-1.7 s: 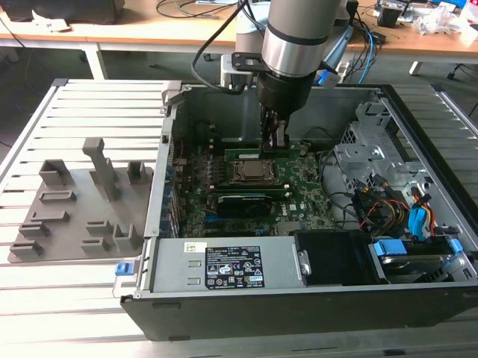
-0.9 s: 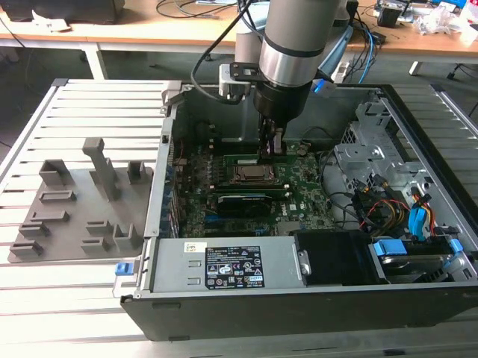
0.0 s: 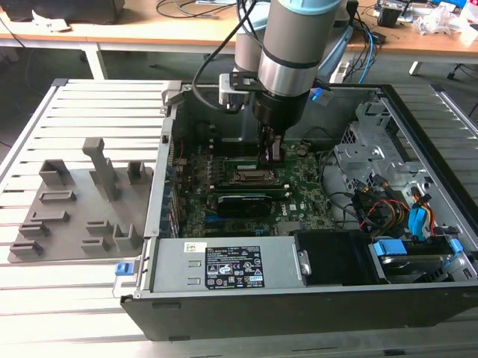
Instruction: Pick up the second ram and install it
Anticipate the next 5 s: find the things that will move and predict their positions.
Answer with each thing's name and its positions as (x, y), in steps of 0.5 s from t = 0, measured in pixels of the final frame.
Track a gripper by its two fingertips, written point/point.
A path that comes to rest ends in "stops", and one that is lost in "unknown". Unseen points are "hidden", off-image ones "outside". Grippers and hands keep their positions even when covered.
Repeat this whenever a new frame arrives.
green RAM stick: (253, 166) (253, 169) (252, 173) (251, 177) (250, 180) (250, 183) stops
black robot gripper: (263, 168)/(263, 163) (261, 171)/(261, 167) (260, 175)/(260, 170) (258, 178)/(258, 174) (256, 182)/(256, 178) (255, 184)/(255, 180) stops

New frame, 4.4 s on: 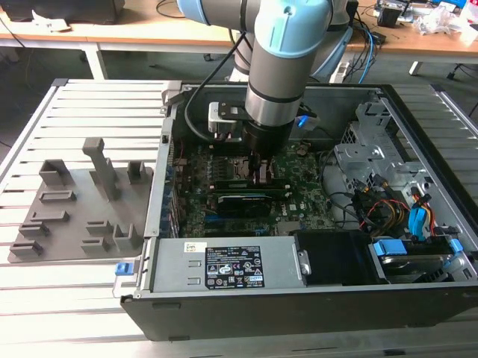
black robot gripper: (254, 186)/(254, 182) (254, 187)/(254, 182) (254, 188)/(254, 183) (257, 186)/(257, 180) (263, 183)/(262, 175) (268, 179)/(267, 171) (273, 176)/(273, 166) (279, 179)/(278, 173) (276, 181)/(276, 177) (261, 179)/(261, 175) (244, 181)/(244, 177)

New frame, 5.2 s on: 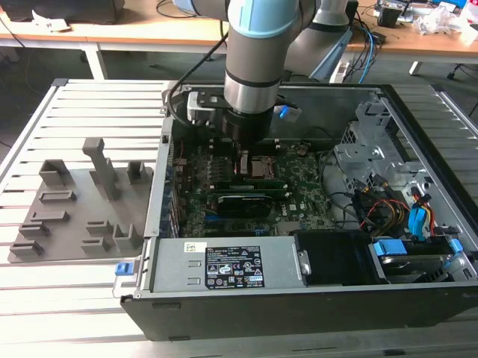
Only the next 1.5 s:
black robot gripper: (238, 181)/(238, 177) (239, 182)/(239, 178) (246, 180)/(246, 177) (251, 168)/(251, 164)

